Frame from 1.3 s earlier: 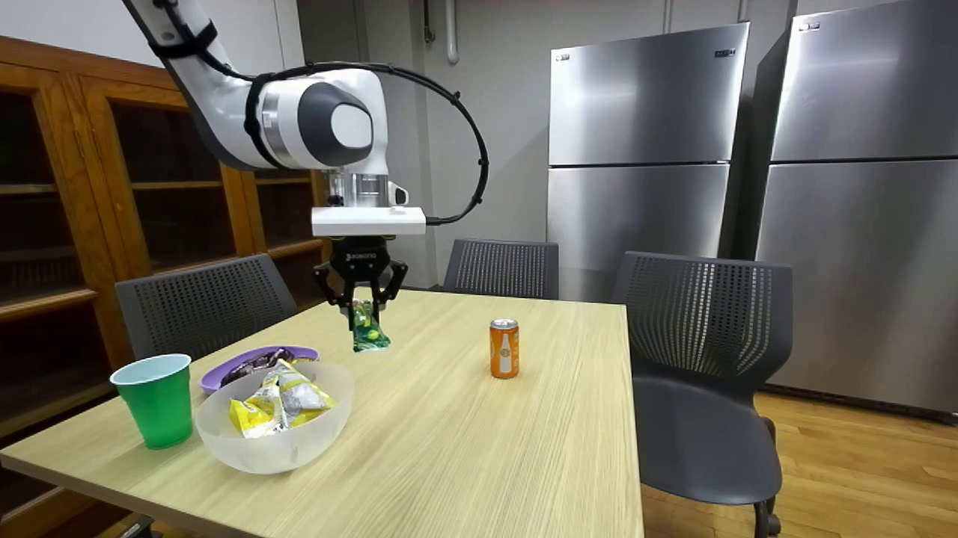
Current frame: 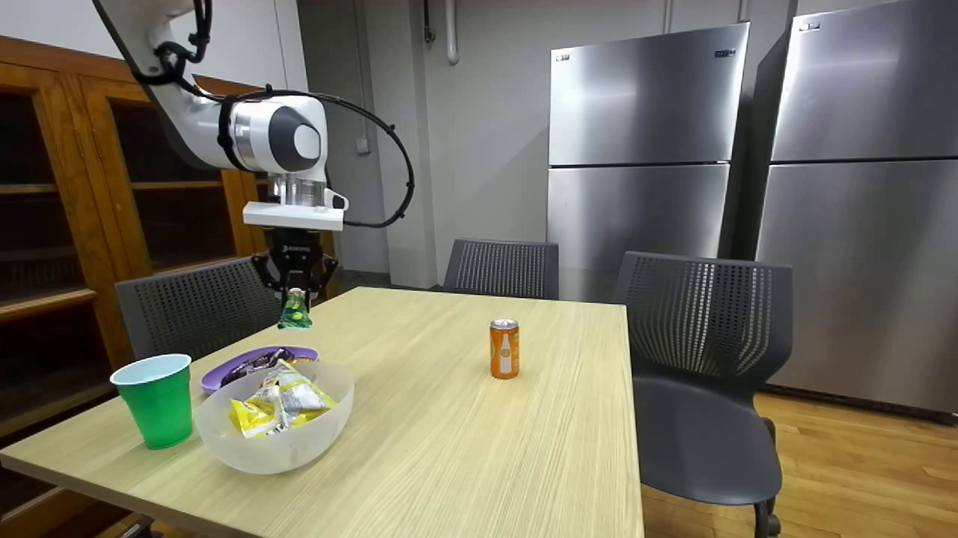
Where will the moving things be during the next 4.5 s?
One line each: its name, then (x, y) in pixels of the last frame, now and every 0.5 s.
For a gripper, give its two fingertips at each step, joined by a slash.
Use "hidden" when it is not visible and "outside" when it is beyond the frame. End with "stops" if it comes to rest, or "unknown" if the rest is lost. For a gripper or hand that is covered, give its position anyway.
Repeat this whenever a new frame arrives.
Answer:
green snack packet: (295, 308) (282, 321) (265, 331) (265, 341) (278, 350) (290, 356) stops
gripper: (307, 312)/(288, 312) (297, 326)/(279, 325) (279, 334)/(263, 331) (289, 348)/(273, 346) (297, 358)/(281, 356) (300, 358)/(273, 354) (304, 344)/(260, 338) (311, 328)/(263, 328) (320, 319)/(268, 323) (349, 310)/(293, 315)

